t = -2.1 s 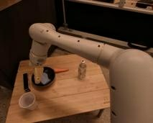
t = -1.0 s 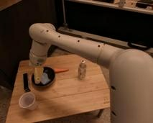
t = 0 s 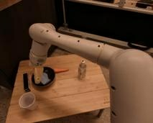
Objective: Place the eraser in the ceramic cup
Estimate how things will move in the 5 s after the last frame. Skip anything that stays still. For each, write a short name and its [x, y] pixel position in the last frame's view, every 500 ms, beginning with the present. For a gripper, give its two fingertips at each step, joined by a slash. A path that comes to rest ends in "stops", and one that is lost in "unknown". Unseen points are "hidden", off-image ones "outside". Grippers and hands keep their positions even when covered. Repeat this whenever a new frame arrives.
robot's right gripper: [37, 82]/[30, 67] [41, 78]/[33, 64] [48, 69]/[38, 56] [49, 69]/[39, 56] [52, 67]/[35, 58] [50, 65]/[31, 61] [47, 61]/[28, 57] [37, 55]/[16, 54] [28, 60]/[8, 64] [28, 65]/[8, 68] [26, 69]/[7, 72]

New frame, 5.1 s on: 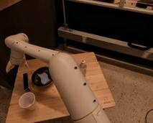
black stapler-like eraser: [26, 83] [26, 83] [26, 83] [26, 83] [26, 83] [25, 83] [23, 82] [26, 78] [31, 73] [27, 72] [23, 76]
robot's right gripper: [26, 69]/[7, 73] [26, 72]/[7, 76] [28, 74]/[9, 77] [28, 74]/[10, 78] [29, 76]/[13, 80] [24, 78]/[19, 80] [21, 77]/[20, 78] [28, 70]/[27, 70] [32, 63]/[31, 63] [30, 62]/[28, 62] [25, 67]/[24, 67]

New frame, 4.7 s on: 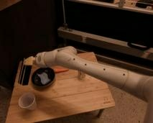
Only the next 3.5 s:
black stapler-like eraser: [25, 73] [22, 78] [20, 84] [19, 91] [22, 90] [26, 90] stops
robot's right gripper: [27, 64]/[26, 64] [23, 69]/[22, 69] [17, 77]/[16, 77] [18, 82]/[16, 83] [23, 82]/[21, 82] [27, 82]/[25, 82] [27, 82]/[24, 83] [32, 81]/[18, 83]

